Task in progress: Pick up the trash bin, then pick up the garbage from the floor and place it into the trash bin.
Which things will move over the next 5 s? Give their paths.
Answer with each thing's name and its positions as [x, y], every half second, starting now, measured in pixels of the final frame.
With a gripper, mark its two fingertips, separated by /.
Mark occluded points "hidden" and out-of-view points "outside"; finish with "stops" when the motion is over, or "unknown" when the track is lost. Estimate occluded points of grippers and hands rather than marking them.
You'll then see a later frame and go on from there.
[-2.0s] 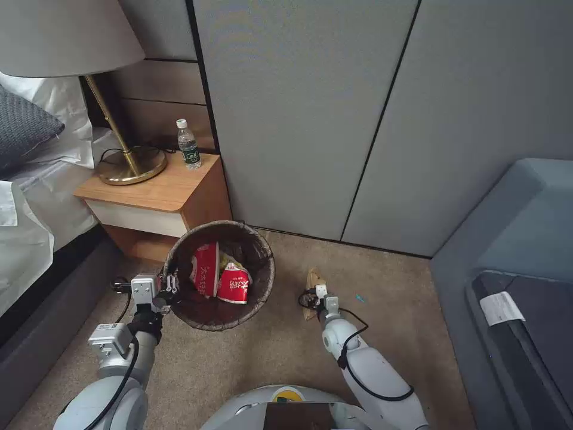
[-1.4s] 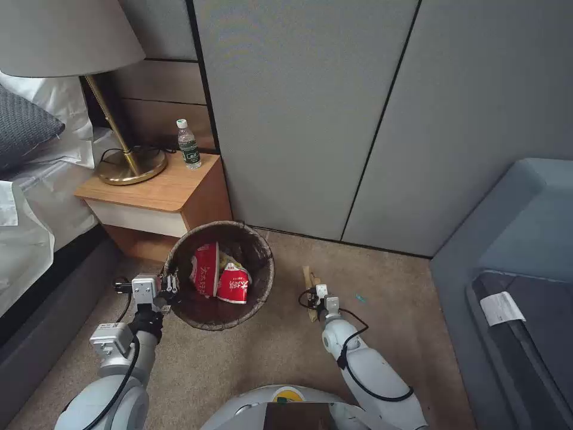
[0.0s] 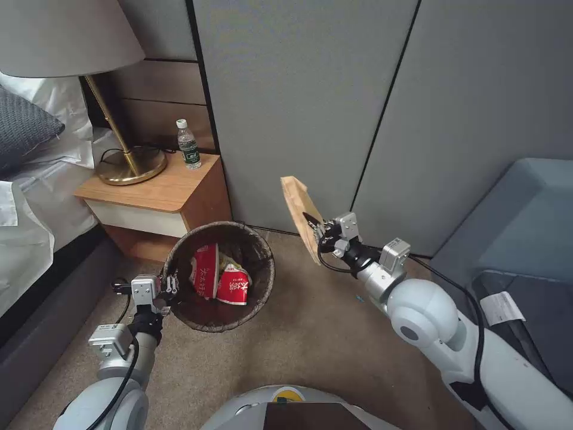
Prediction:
brown paper bag: [304, 219] [265, 234] [232, 248] [221, 257] [217, 265] stops
robot's right gripper: [309, 216]/[309, 216] [271, 226]/[271, 226] [239, 246]/[239, 246] [227, 261]/[225, 263] [231, 257]/[214, 275] [241, 244]/[211, 274] [257, 237]/[226, 267] [294, 218]/[262, 240] [341, 225]/[306, 239] [380, 240]/[341, 248] [380, 245]/[341, 250]

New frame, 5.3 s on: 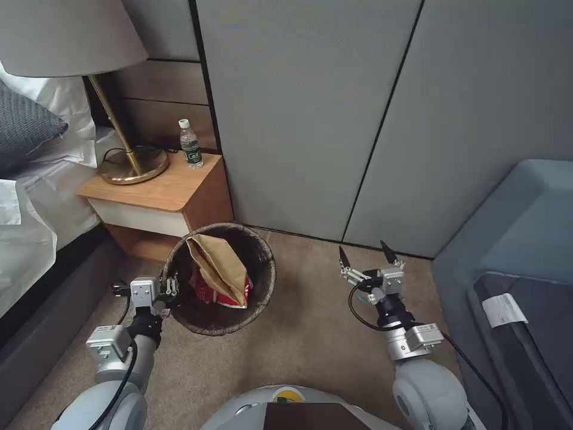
small red wrapper: hidden hidden hidden hidden hidden [277, 304] [295, 305] [311, 308] [317, 309] stops
robot's right gripper: [380, 244]/[341, 249] [379, 243]/[341, 248] [379, 242]/[341, 247] [377, 243]/[340, 248] [376, 243]/[339, 248] [376, 244]/[339, 249] [375, 244]/[339, 249] [377, 244]/[340, 249] [380, 247]/[343, 251] [384, 254]/[350, 259] [357, 260]/[329, 268]

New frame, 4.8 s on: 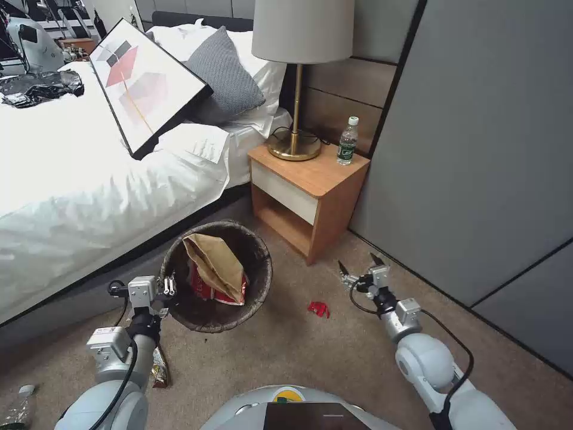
small red wrapper: [318, 309] [318, 309] [318, 309] [318, 309] [318, 309] [318, 309] [318, 309] [318, 308] [318, 306] [319, 297] [309, 259]
robot's right gripper: [370, 255]/[340, 262] [348, 266]/[322, 274] [343, 273]/[320, 282] [343, 290]/[320, 299] [333, 296]/[311, 308] [329, 303]/[307, 315] [329, 305]/[307, 317] [323, 306]/[308, 314] [316, 309]/[313, 311] [318, 301]/[318, 301] [310, 264]/[310, 265]

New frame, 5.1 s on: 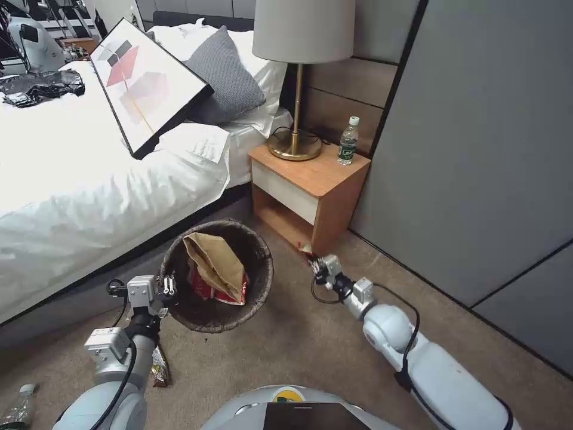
small red wrapper: [306, 251] [289, 222] [255, 238] [228, 250] hidden hidden hidden [221, 304] stops
robot's right gripper: [305, 254]/[305, 254] [288, 225]/[288, 225] [261, 230]/[261, 230] [227, 262]/[227, 263] [218, 284]/[217, 289] [220, 271]/[211, 302] [227, 250]/[211, 297] [261, 224]/[236, 262] [308, 216]/[276, 238] [348, 239]/[311, 252] [377, 246]/[338, 252]

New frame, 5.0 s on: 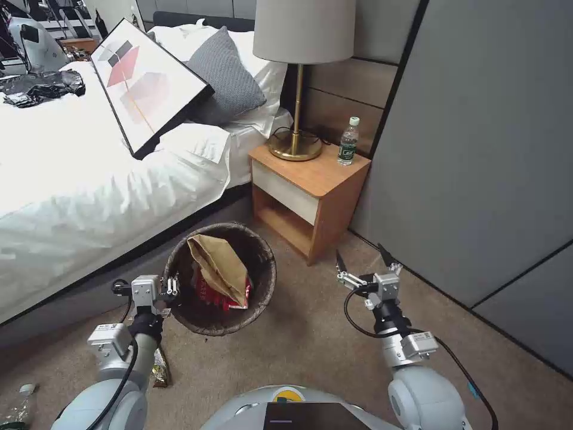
yellow foil snack wrapper: [155, 364] [158, 361] [167, 350] [176, 339] [197, 325] [216, 315] [237, 307] [259, 301] [280, 300] [303, 302] [323, 306]

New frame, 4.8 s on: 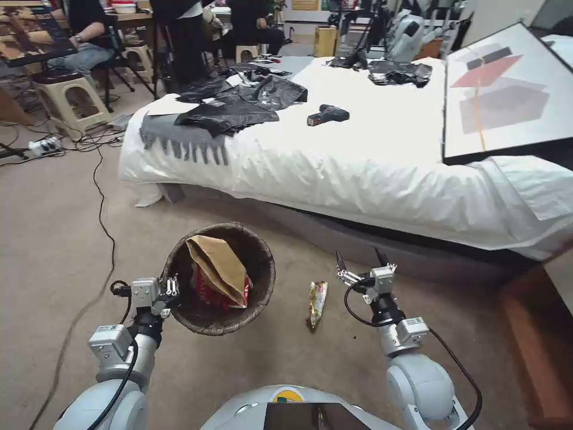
yellow foil snack wrapper: [316, 304] [333, 310] [351, 317] [368, 323] [368, 323] [368, 323] [368, 323] [368, 323] [366, 323] [364, 321] [366, 313]
robot's right gripper: [374, 249]/[338, 254] [377, 249]/[341, 254] [384, 252]/[348, 255] [395, 262]/[360, 263] [398, 288]/[366, 287] [394, 303]/[364, 300] [390, 313]/[361, 309] [385, 324]/[357, 318] [379, 327]/[352, 320] [371, 325]/[351, 319] [366, 319]/[361, 318]

